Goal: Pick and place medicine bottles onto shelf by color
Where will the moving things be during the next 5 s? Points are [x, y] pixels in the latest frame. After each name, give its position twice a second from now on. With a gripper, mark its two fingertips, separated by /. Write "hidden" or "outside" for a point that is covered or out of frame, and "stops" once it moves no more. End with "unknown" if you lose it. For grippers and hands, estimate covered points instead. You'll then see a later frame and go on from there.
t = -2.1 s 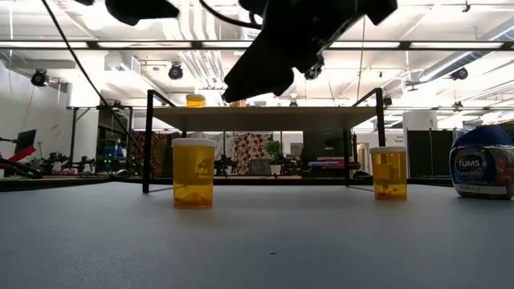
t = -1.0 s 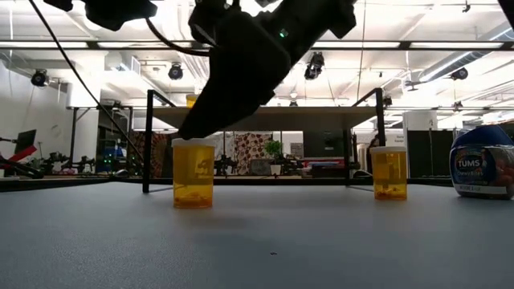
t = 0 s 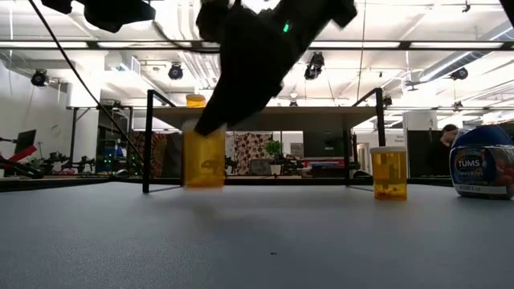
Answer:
amber pill bottle with white cap: [204, 154] [248, 106] [288, 71] [308, 96] [312, 102] [312, 104] stops
robot's right gripper: [202, 129]/[206, 133] [253, 29]/[262, 42] [282, 66]/[294, 70] [299, 87]/[311, 88] [303, 92]/[315, 92] [303, 99]/[316, 98] [300, 89]/[315, 89] [312, 81]/[319, 82] [312, 97]/[312, 97] stops

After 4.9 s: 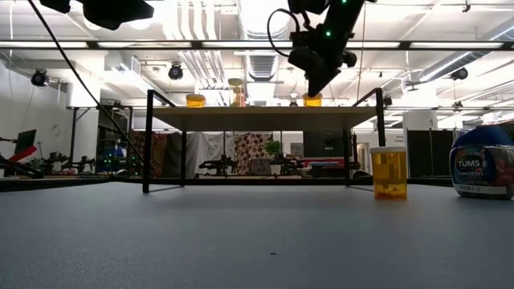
amber pill bottle with white cap: [390, 173] [390, 173] [390, 173] [390, 173] [390, 173] [390, 173] [390, 173] [389, 173] [379, 163] [341, 110] [303, 58]
robot's left gripper: [150, 11]/outside [150, 11]/outside [150, 11]/outside [151, 9]/outside [150, 9]/outside [151, 6]/outside [152, 4]/outside [152, 1]/outside stops
robot's right gripper: [310, 96]/[310, 96] [309, 95]/[309, 95] [297, 80]/[297, 80] [311, 62]/[311, 62] [400, 100]/[400, 100] [408, 131]/[415, 131] [374, 140]/[403, 140] [374, 167]/[402, 161] [381, 166]/[396, 162] [361, 114]/[359, 122] [289, 36]/[295, 50]

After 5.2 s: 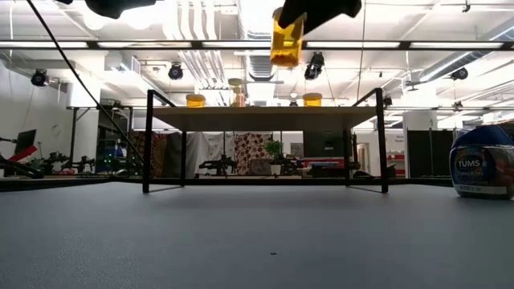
amber pill bottle with white cap: [288, 37] [302, 58] [316, 79] [317, 89] [317, 98] stops
robot's right gripper: [282, 30]/[292, 38] [297, 66]/[309, 67] [309, 77]/[320, 76] [309, 88]/[321, 88] [309, 95]/[322, 95] [308, 93]/[324, 93] [305, 75]/[317, 77] [315, 82]/[315, 82] [318, 85]/[319, 85] [318, 85]/[318, 85] [311, 74]/[311, 74]

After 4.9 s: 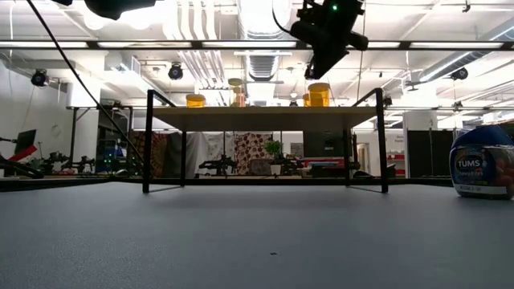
robot's left gripper: outside outside outside outside outside [94, 84]/[87, 51] outside outside outside outside outside
robot's right gripper: [314, 78]/[314, 78] [304, 52]/[304, 52] [324, 32]/[324, 33] [310, 29]/[310, 29] [302, 20]/[302, 20] [315, 36]/[315, 36] [324, 55]/[324, 55] [325, 59]/[324, 59] [325, 59]/[325, 59] [325, 59]/[324, 59] [322, 63]/[322, 63]

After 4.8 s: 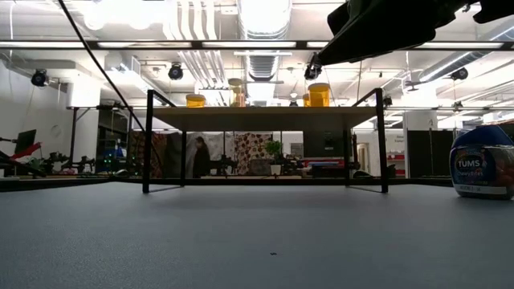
amber pill bottle with white cap: hidden hidden hidden hidden [77, 59] [128, 59] [180, 58] [207, 43] [209, 43] [218, 38] [234, 53]
robot's left gripper: outside outside outside outside [90, 56]/[73, 40] [161, 62]/[146, 51] [183, 51]/[170, 42] [208, 39]/[196, 29] [209, 39]/[198, 29] [218, 30]/[208, 20] [223, 27]/[211, 17]
robot's right gripper: [324, 59]/[324, 59] [322, 71]/[322, 71] [322, 71]/[321, 71] [314, 73]/[313, 73] [305, 55]/[302, 59] [307, 36]/[297, 56] outside/[283, 30] [261, 5]/[260, 35] [234, 42]/[235, 57] [228, 52]/[229, 61] [230, 55]/[231, 63]

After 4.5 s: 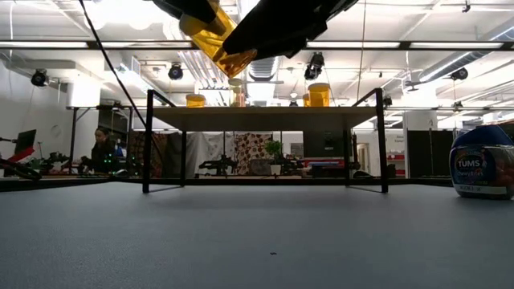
amber pill bottle with white cap: [218, 38] [234, 53] [251, 67] [271, 76] [296, 77] [316, 79] [316, 88] [319, 90] stops
robot's left gripper: [218, 30]/[208, 20] [223, 27]/[211, 17] [220, 7]/outside outside [194, 7]/[179, 1] [181, 13]/[166, 4] [180, 14]/[165, 6] stops
robot's right gripper: [228, 52]/[229, 61] [230, 55]/[231, 63] [254, 86]/[255, 88] [276, 72]/[282, 74] [305, 65]/[319, 67] [307, 89]/[322, 90] [306, 96]/[324, 97] [303, 95]/[325, 97] [301, 85]/[321, 85] [301, 85]/[320, 84] [290, 57]/[307, 54]

